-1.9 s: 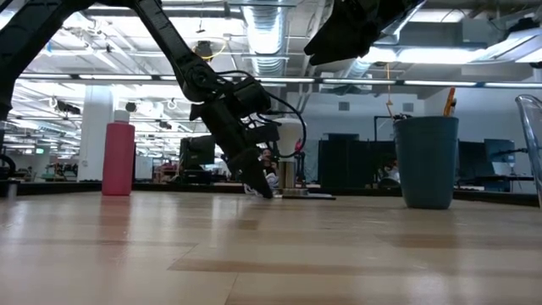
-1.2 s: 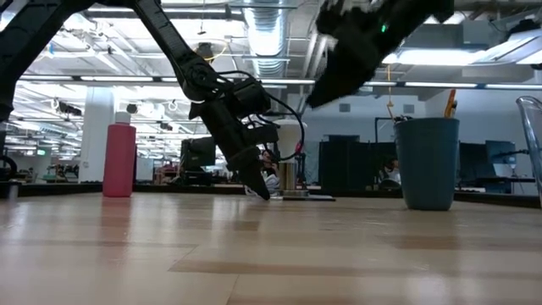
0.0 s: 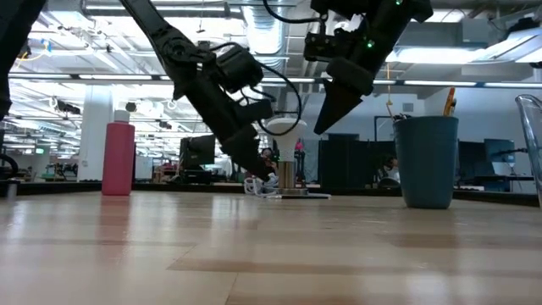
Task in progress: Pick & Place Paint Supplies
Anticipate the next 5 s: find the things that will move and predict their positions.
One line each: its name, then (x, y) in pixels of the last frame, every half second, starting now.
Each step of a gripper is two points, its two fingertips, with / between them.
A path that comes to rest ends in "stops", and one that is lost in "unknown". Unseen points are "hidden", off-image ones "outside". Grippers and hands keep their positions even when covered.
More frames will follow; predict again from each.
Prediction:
black paintbrush: (295, 197) (295, 197) (294, 197) (293, 197) (293, 197) (293, 197) (293, 197) (293, 197) (292, 197) (288, 199) (284, 203)
robot's left gripper: (264, 177)/(266, 180) (273, 194)/(276, 199) (264, 201)/(268, 203) (263, 205)/(263, 205) (258, 214)/(258, 214) (262, 210)/(263, 211) (274, 196)/(279, 198) (277, 197)/(279, 198) (271, 209)/(271, 209) (267, 221)/(267, 221) (229, 202)/(229, 202)

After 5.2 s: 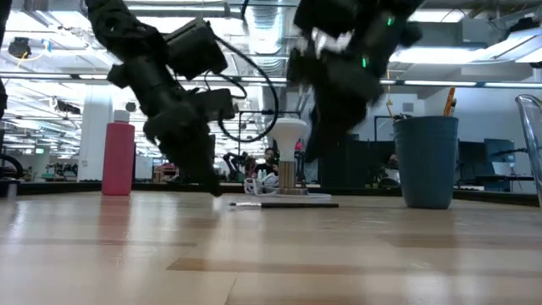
black paintbrush: (284, 205) (274, 206) (279, 207) (282, 208) (280, 208) (277, 208) (273, 208) (268, 208) stops
robot's left gripper: (217, 194)/(217, 194) (232, 184)/(232, 184) (226, 175)/(224, 176) (230, 181)/(227, 183) (217, 222)/(213, 223) (213, 230)/(207, 231) (209, 233)/(202, 233) (208, 233)/(202, 234) (206, 235)/(200, 237) (200, 238)/(196, 240) (196, 240)/(194, 241)
robot's right gripper: (302, 160)/(301, 161) (312, 212)/(309, 206) (302, 212)/(300, 208) (302, 212)/(302, 212) (301, 212)/(301, 212) (298, 210)/(298, 210) (291, 206)/(291, 206) (286, 202)/(286, 202) (293, 200)/(293, 200) (301, 203)/(301, 203) (303, 204)/(302, 202)

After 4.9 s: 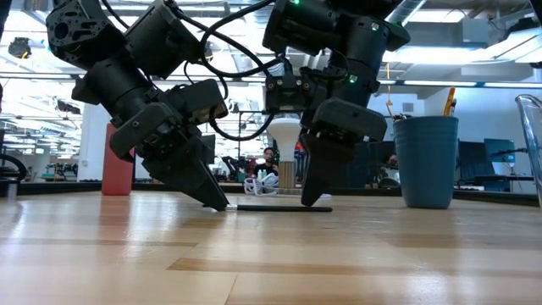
black paintbrush: (267, 208) (268, 208) (257, 208) (250, 208) (261, 197) (263, 190) (268, 190) hidden hidden hidden hidden
robot's left gripper: (196, 240)/(195, 241) (197, 239)/(197, 239) (201, 228)/(201, 228) (199, 210)/(199, 210) (211, 201)/(211, 201) (214, 195)/(214, 195) (219, 186)/(218, 186) (219, 53)/(216, 43) (184, 10)/outside outside outside
robot's right gripper: (303, 204)/(302, 203) (303, 200)/(300, 195) (303, 201)/(300, 196) (296, 199)/(294, 194) (295, 198)/(292, 193) (291, 201)/(290, 198) (296, 196)/(296, 196) (290, 179)/(290, 179) (306, 35)/(306, 35) outside outside

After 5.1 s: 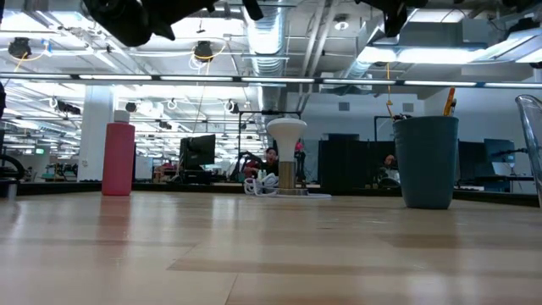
black paintbrush: hidden hidden hidden hidden hidden (338, 2) (331, 9) (322, 3) (321, 3) stops
robot's right gripper: outside outside outside (333, 1)/(333, 2) (332, 4)/(332, 5) outside/(334, 5) outside outside outside outside outside

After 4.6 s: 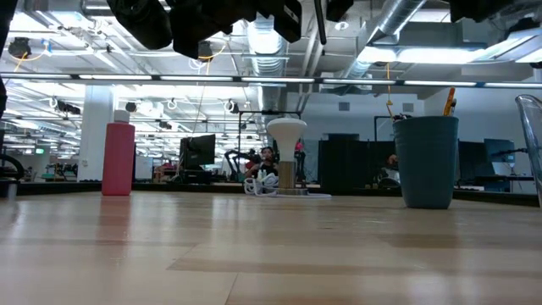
black paintbrush: (318, 3) (317, 4) (317, 4) (343, 11) (379, 14) (423, 80) (427, 107) (428, 131) (425, 142) (421, 152) (420, 156)
robot's left gripper: outside outside outside outside (339, 3)/outside (339, 2)/outside (338, 1)/outside (338, 1)/outside (338, 6)/outside (338, 3)/outside outside
robot's right gripper: outside outside outside outside outside (410, 30)/(410, 30) (412, 58)/(412, 58) (413, 84)/(413, 84) (410, 83)/(414, 85) (403, 55)/(412, 60) outside

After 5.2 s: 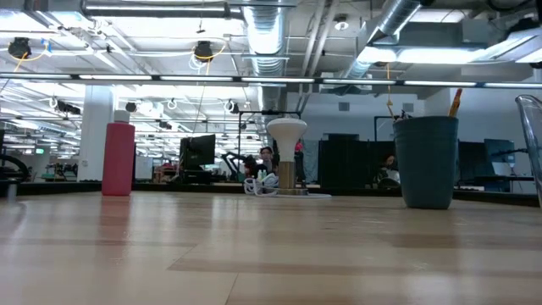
robot's left gripper: outside outside (184, 9)/outside (146, 36)/(158, 30) outside (182, 27)/(185, 15) outside outside outside outside (143, 32)/(152, 30)
robot's right gripper: outside outside outside (320, 4)/(320, 13) (320, 10)/(320, 18) (320, 19)/(321, 27) (319, 26)/(320, 33) (319, 32)/(320, 38) (318, 32)/(320, 38) (318, 31)/(319, 38) (320, 41)/(321, 47)

